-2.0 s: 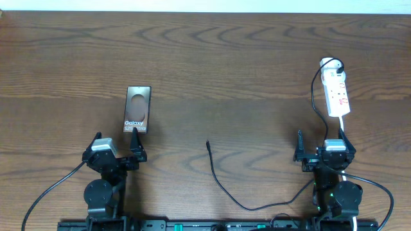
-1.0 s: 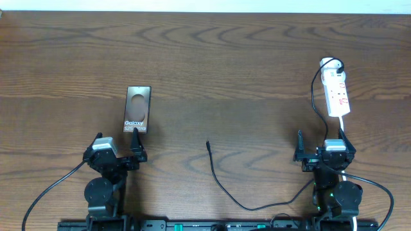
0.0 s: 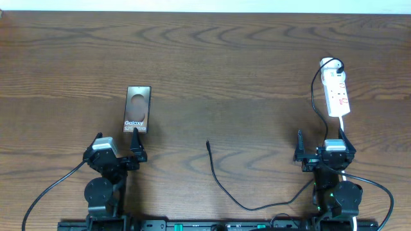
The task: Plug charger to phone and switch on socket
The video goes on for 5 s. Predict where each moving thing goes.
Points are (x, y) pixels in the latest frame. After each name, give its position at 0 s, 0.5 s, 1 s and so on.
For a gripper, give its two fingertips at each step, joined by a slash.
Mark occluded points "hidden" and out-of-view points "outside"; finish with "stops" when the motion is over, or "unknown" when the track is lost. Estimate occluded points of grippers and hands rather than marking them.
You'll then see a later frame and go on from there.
robot's left gripper: (100, 135)/(134, 132) (100, 135)/(134, 132) (100, 135)/(134, 132) (99, 135)/(134, 132) (86, 105)/(126, 104) (84, 75)/(125, 74) (98, 93)/(134, 92) (108, 102)/(140, 101) (110, 100)/(141, 99) (115, 105)/(141, 105) (125, 104)/(131, 104)

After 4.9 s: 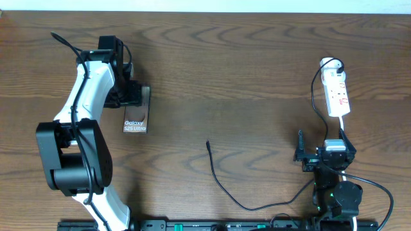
robot's left gripper: (119, 105)/(137, 104) (113, 104)/(143, 103) (115, 109)/(144, 108) (116, 111)/(145, 111) (117, 111)/(145, 111) (119, 113)/(147, 113) (121, 114)/(148, 114) (125, 112)/(153, 112) stops

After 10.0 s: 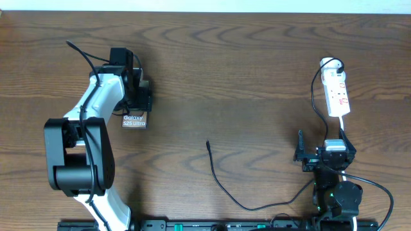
Galaxy smartphone: (136, 104) (153, 99) (179, 73) (184, 55) (185, 55) stops
robot's left gripper: (125, 106)/(147, 107) (144, 102)/(164, 101) (175, 78)/(187, 69) (182, 66)/(187, 46) (186, 68)/(187, 44) (186, 66)/(187, 41) stops

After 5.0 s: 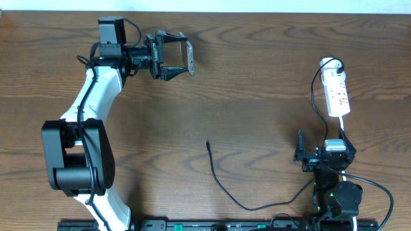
Galaxy smartphone: (187, 54) (187, 53) (186, 52) (182, 51) (178, 49) (179, 47) (180, 47) (180, 45) (187, 45) (198, 47) (208, 48)
robot's left gripper: (188, 66)/(187, 40) (188, 66)/(187, 40) (187, 65)/(187, 40) (182, 62)/(183, 39) (177, 59)/(179, 36) (182, 60)/(185, 37) (179, 56)/(181, 33) (179, 55)/(181, 32) (188, 55)/(191, 33) (200, 59)/(204, 37) (211, 63)/(216, 41)
robot's right gripper: (300, 132)/(337, 130) (300, 132)/(337, 130) (302, 132)/(339, 130) (294, 132)/(329, 129) (279, 130)/(306, 121) (258, 92)/(273, 78) (227, 83)/(231, 65) (210, 82)/(219, 66) (213, 67)/(230, 57) (202, 67)/(222, 55) (204, 65)/(224, 55)

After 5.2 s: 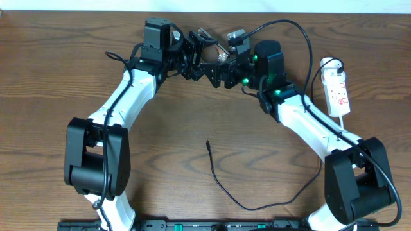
Galaxy smartphone: (212, 49) (215, 49) (216, 50) (216, 52) (218, 52) (232, 44) (233, 36) (204, 31) (184, 34) (178, 38) (177, 39)
robot's left gripper: (212, 64)/(218, 42) (214, 64)/(220, 42) (216, 65)/(221, 43) (215, 65)/(221, 42) (214, 64)/(220, 37) (194, 44)/(195, 19) (171, 36)/(171, 17) (167, 29)/(169, 10) (171, 30)/(170, 7) (177, 30)/(177, 8) (178, 24)/(178, 14)
robot's right gripper: (202, 66)/(221, 56) (206, 63)/(220, 56) (213, 60)/(217, 58) (217, 58)/(217, 58) (217, 58)/(217, 58) (239, 49)/(239, 49) (242, 33)/(242, 33) (209, 34)/(209, 34) (187, 40)/(187, 40) (181, 43)/(181, 44) (180, 45)/(180, 45)

